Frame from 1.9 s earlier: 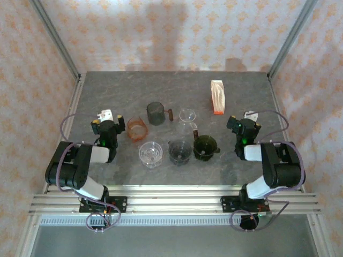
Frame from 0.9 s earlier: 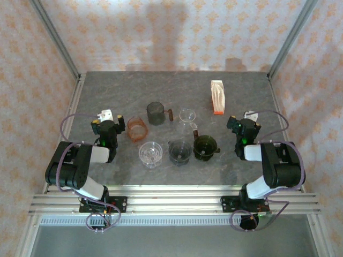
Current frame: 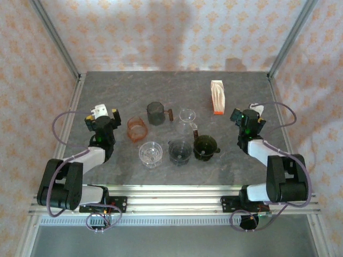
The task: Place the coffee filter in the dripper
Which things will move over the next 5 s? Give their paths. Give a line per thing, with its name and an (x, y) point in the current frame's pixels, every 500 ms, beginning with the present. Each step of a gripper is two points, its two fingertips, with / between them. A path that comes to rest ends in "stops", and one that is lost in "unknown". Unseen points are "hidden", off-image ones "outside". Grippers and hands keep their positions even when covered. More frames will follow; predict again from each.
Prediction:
smoky gray dripper: (180, 152) (180, 152) (180, 152) (180, 152) (180, 152) (177, 149) (173, 145) (168, 138) (162, 129) (158, 122) (158, 122)
gray pitcher with wooden handle: (157, 114) (157, 114) (157, 114) (157, 114) (157, 114) (157, 114) (157, 114) (157, 114) (156, 112) (154, 108) (154, 107)
robot's left gripper: (92, 116)/(111, 111) (89, 119)/(102, 104) (103, 112)/(113, 100) (127, 136)/(143, 130) (123, 144)/(140, 138) (120, 144)/(137, 137) (120, 144)/(137, 137) (120, 145)/(137, 138) (118, 145)/(135, 138) stops
robot's right gripper: (239, 111)/(257, 118) (251, 101)/(265, 115) (228, 110)/(245, 121) (204, 125)/(224, 129) (186, 162)/(204, 157) (179, 167)/(192, 162) (174, 157)/(186, 152) (165, 147)/(176, 142) (158, 139)/(170, 134) (154, 132)/(166, 127) (162, 130)/(177, 126)

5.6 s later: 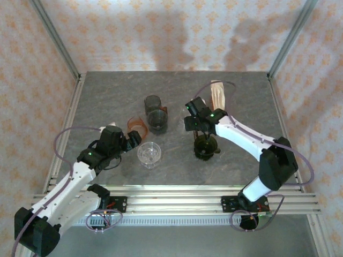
clear carafe with wooden handle: (186, 123) (186, 123) (186, 120) (178, 112) (179, 138) (178, 151) (175, 153) stops
clear dripper: (150, 154) (150, 154) (150, 154) (150, 154) (150, 154) (150, 154) (150, 154) (150, 154) (149, 154) (149, 154) (155, 150)
robot's left gripper: (121, 145)/(137, 136) (121, 146)/(137, 137) (121, 146)/(137, 136) (119, 144)/(135, 135) (118, 145)/(134, 136) (121, 145)/(133, 138) (125, 152)/(137, 146) (128, 154)/(141, 149) (136, 154)/(142, 153) (139, 153)/(139, 153) (135, 139)/(135, 139)
robot's right gripper: (190, 124)/(204, 121) (190, 125)/(199, 123) (191, 123)/(194, 123) (185, 117)/(188, 116) (186, 148)/(189, 146) (182, 156)/(185, 155) (177, 157)/(181, 155) (174, 159)/(188, 154) (178, 150)/(198, 144) (187, 147)/(207, 144) (196, 142)/(216, 142)

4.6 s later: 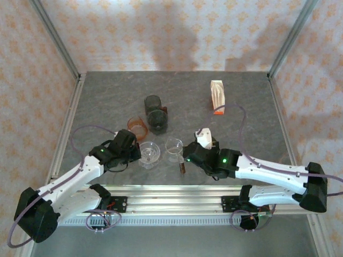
clear dripper: (148, 154) (157, 149) (166, 144) (174, 139) stops
robot's left gripper: (138, 153)/(138, 153) (136, 135)/(137, 135) (161, 135)/(162, 135) (164, 135)/(164, 135) (163, 137)/(163, 137) (160, 138)/(169, 136) (140, 127)/(158, 123) (132, 136)/(151, 132) (132, 141)/(149, 136) stops
robot's right gripper: (189, 147)/(208, 144) (197, 142)/(218, 141) (202, 142)/(222, 142) (203, 142)/(224, 143) (204, 142)/(224, 143) (204, 142)/(225, 143) (213, 123)/(234, 129) (212, 97)/(230, 102) (216, 89)/(224, 90) (216, 92)/(222, 93) (217, 91)/(221, 92)

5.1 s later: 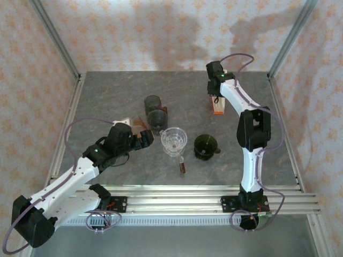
white paper coffee filter: (217, 96) (217, 96) (217, 96) (217, 95) (213, 100) (209, 106) (205, 111) (189, 133) (182, 137) (178, 137) (174, 137)
robot's left gripper: (134, 140)/(150, 135) (134, 140)/(150, 135) (133, 140)/(150, 135) (134, 140)/(151, 135) (135, 141)/(152, 136) (136, 140)/(152, 135) (136, 140)/(153, 135) (137, 139)/(154, 135) (142, 141)/(159, 137) (144, 142)/(160, 138) (140, 140)/(156, 135)
robot's right gripper: (216, 92)/(221, 92) (218, 91)/(222, 91) (218, 93)/(220, 93) (219, 93)/(219, 93) (220, 90)/(221, 90) (223, 87)/(223, 87) (206, 109)/(206, 109) (189, 133)/(189, 133) (176, 134)/(176, 134) (169, 139)/(172, 138) (169, 134)/(182, 130)

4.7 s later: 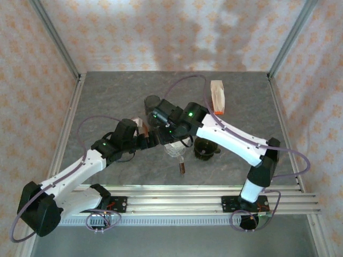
robot's left gripper: (144, 142)/(159, 137) (139, 133)/(155, 129) (150, 128)/(167, 126) (157, 131)/(167, 131) (157, 135)/(166, 134) (157, 137)/(165, 137) (157, 137)/(165, 137) (157, 137)/(165, 137) (157, 138)/(166, 137) (157, 136)/(168, 136) (161, 136)/(166, 136)
robot's right gripper: (164, 138)/(174, 135) (176, 129)/(189, 126) (179, 128)/(191, 124) (182, 132)/(192, 128) (181, 131)/(190, 129) (181, 134)/(190, 130) (176, 138)/(187, 133) stops

